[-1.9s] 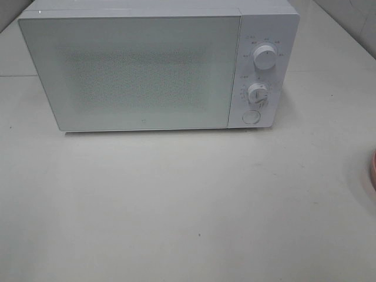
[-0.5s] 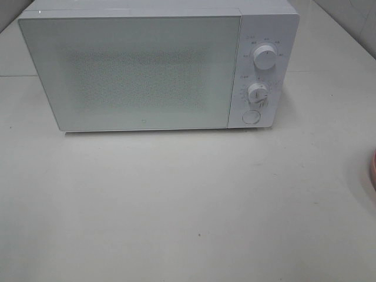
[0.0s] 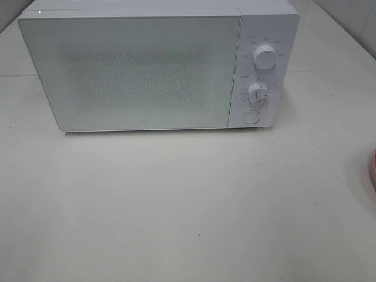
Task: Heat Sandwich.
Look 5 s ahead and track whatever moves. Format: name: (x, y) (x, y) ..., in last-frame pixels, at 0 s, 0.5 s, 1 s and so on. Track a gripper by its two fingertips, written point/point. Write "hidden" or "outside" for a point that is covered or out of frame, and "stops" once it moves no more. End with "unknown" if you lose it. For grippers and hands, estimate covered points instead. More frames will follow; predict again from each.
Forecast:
black robot gripper: outside outside (368, 84)/(371, 75) (349, 91)/(351, 80) (329, 100)/(331, 88) (303, 116)/(306, 108) (277, 133)/(281, 127) (266, 141)/(271, 135) (272, 131)/(277, 125) (276, 134)/(280, 127) (278, 144)/(280, 138)

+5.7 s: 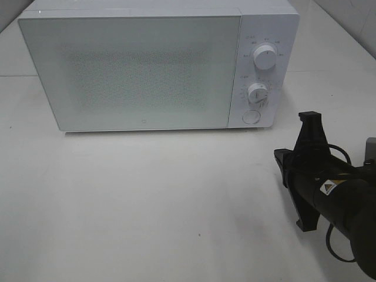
white microwave door: (137, 73) (137, 73) (137, 73) (137, 73) (137, 73) (137, 75) (129, 93) (100, 119) (81, 133) stops
black robot gripper: (281, 159)/(281, 153) (268, 150)/(268, 144) (260, 134)/(260, 129) (254, 124)/(254, 119) (251, 120)/(251, 115) (251, 119)/(251, 114) (248, 119)/(248, 115) (248, 119)/(248, 115) (249, 123)/(249, 118) (251, 132)/(250, 127) (253, 140)/(251, 136)

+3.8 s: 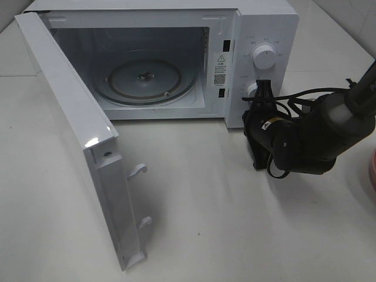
black robot gripper: (248, 119)/(248, 115) (250, 128)/(249, 124) (252, 137)/(250, 133) (254, 146)/(251, 142) (259, 150)/(261, 145) (301, 178)/(315, 170) (345, 187)/(375, 172) (351, 184)/(375, 168) (358, 181)/(375, 165) (355, 189)/(375, 172) (351, 199)/(375, 181)

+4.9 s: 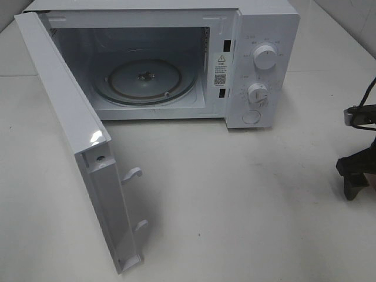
pink plate: (375, 170) hidden hidden hidden hidden hidden hidden hidden (375, 152) (363, 165) (343, 170)
black robot gripper: (350, 199)/(375, 181) (359, 197)/(375, 182) (368, 196)/(375, 183) (375, 193)/(375, 183) (375, 189)/(375, 179) (375, 188)/(375, 177) (374, 186)/(375, 174) (373, 181)/(375, 166) (372, 176)/(375, 159) (357, 182)/(363, 159) (341, 179)/(349, 150)

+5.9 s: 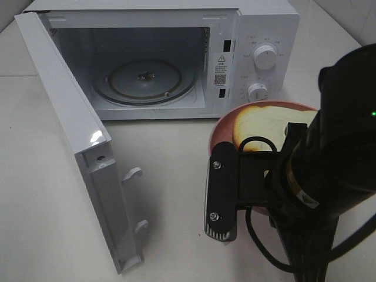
pink plate: (277, 159) (238, 150) (227, 147) (216, 143) (206, 142) (202, 139) (188, 129) (170, 118) (161, 113) (151, 106) (145, 96)
sandwich: (280, 143) (240, 136) (226, 133) (213, 130) (203, 130) (199, 127) (185, 117) (168, 106) (159, 103) (150, 98) (144, 88)
black robot gripper: (288, 156)/(297, 126) (258, 149)/(260, 122) (250, 144)/(250, 117) (243, 138)/(240, 113) (241, 135)/(237, 109) (239, 131)/(235, 105) (221, 119)/(217, 95) (198, 106)/(194, 84) (186, 101)/(182, 80) (174, 94)/(171, 73) (164, 81)/(160, 61)

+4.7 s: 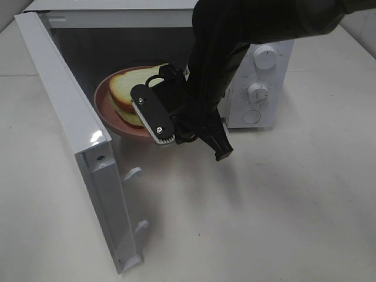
pink plate: (148, 103) (143, 92) (140, 84) (137, 78) (141, 78) stops
sandwich: (147, 95) (142, 83) (138, 77) (135, 71) (141, 72) stops
black robot gripper: (169, 89)/(166, 68) (160, 76)/(157, 56) (153, 69)/(149, 50) (149, 63)/(145, 45) (152, 63)/(148, 46) (151, 65)/(146, 46) (150, 78)/(148, 39) (151, 87)/(151, 34) (154, 96)/(155, 30) (163, 111)/(166, 33) (176, 120)/(186, 30)

